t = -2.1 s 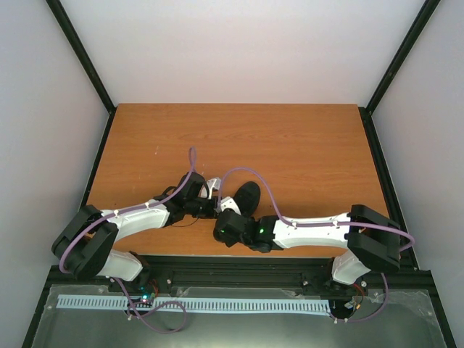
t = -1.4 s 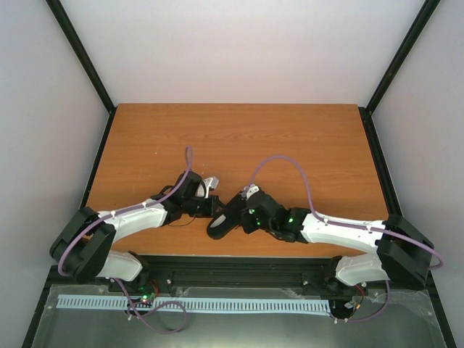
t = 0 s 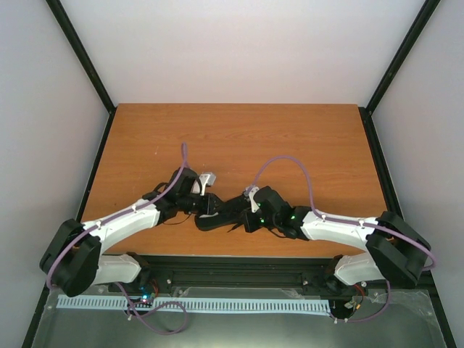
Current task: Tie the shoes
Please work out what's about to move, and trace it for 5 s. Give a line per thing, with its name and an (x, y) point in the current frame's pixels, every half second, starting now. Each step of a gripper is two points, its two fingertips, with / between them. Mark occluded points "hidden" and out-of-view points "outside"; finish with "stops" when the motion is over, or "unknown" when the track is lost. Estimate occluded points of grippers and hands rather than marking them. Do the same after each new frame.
robot's left gripper: (220, 205)/(225, 205) (223, 202)/(227, 203) (227, 203)/(231, 204) (227, 204)/(231, 205) (228, 206)/(230, 206) (228, 201)/(228, 201) (223, 202)/(223, 202) (226, 204)/(227, 204) (221, 193)/(227, 194) (229, 201)/(232, 202) (229, 204)/(233, 206)

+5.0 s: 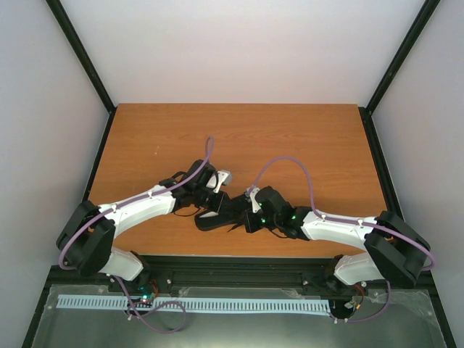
robot's left gripper: (229, 204)/(233, 205) (229, 206)/(232, 207) (228, 206)/(232, 207) (227, 208)/(230, 209) (227, 211)/(231, 213) (228, 212)/(228, 212) (228, 208)/(228, 208) (217, 203)/(217, 203) (210, 197)/(210, 197) (203, 193)/(203, 193) (193, 195)/(193, 195)
robot's right gripper: (239, 217)/(239, 217) (239, 217)/(239, 217) (238, 217)/(238, 217) (238, 217)/(238, 217) (238, 217)/(238, 217) (238, 217)/(238, 217) (240, 216)/(240, 216) (242, 211)/(242, 211) (246, 207)/(246, 207) (251, 213)/(251, 213) (255, 220)/(255, 220)

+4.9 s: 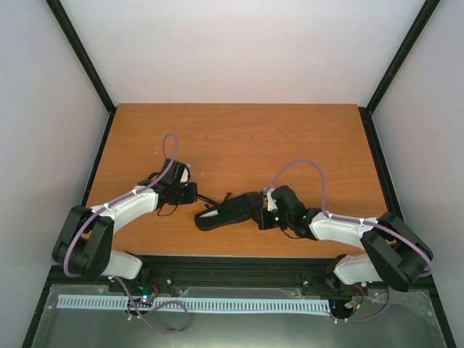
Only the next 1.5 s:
robot's left gripper: (195, 195)/(195, 195) (192, 194)/(197, 193) (183, 186)/(206, 184) (148, 164)/(167, 152)
robot's right gripper: (253, 217)/(253, 217) (257, 221)/(257, 221) (248, 205)/(269, 201) (305, 154)/(327, 162)

